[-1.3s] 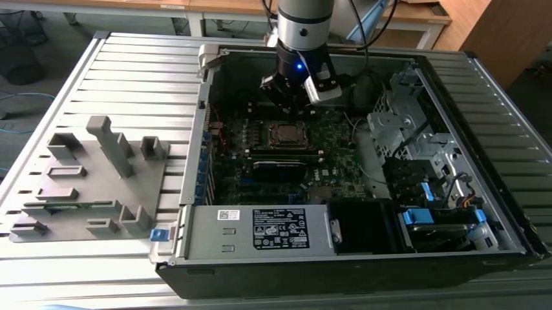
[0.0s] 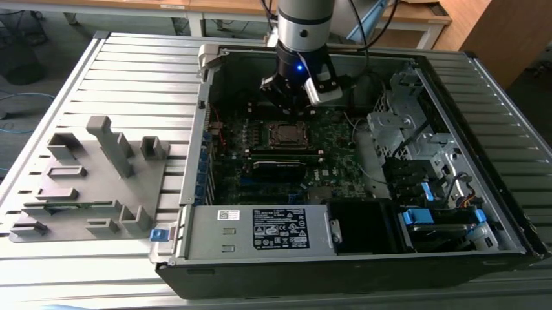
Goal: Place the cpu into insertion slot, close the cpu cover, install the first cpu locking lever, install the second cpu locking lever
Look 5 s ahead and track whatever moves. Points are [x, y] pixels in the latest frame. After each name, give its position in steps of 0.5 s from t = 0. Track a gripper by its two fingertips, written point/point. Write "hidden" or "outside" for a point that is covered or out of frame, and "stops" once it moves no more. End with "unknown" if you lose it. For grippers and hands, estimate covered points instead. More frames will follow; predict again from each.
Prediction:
gripper: [294, 119]/[294, 119] [294, 121]/[294, 121] [295, 123]/[295, 123] [295, 127]/[295, 127] [296, 130]/[296, 130] stops

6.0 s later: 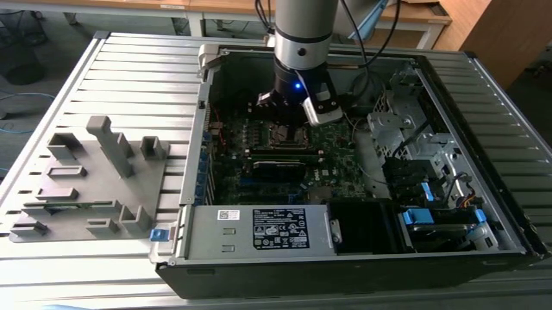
gripper: [293, 134]/[293, 134] [293, 134]/[292, 134] [292, 134]/[292, 134] [292, 134]/[292, 134] [291, 134]/[291, 134] [288, 135]/[288, 135] [285, 136]/[285, 136] stops

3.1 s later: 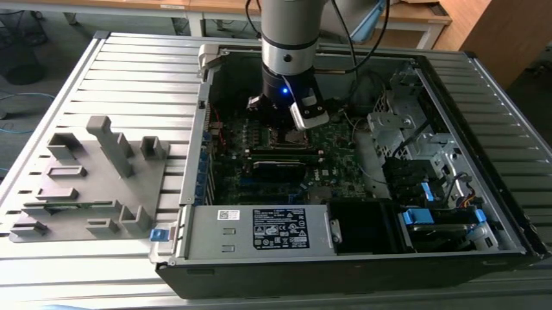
gripper: [285, 136]/[285, 136] [283, 139]/[283, 139] [283, 140]/[283, 140] [283, 140]/[283, 140] [283, 140]/[283, 140] [281, 141]/[281, 141] [279, 142]/[279, 142] [277, 143]/[277, 143] stops

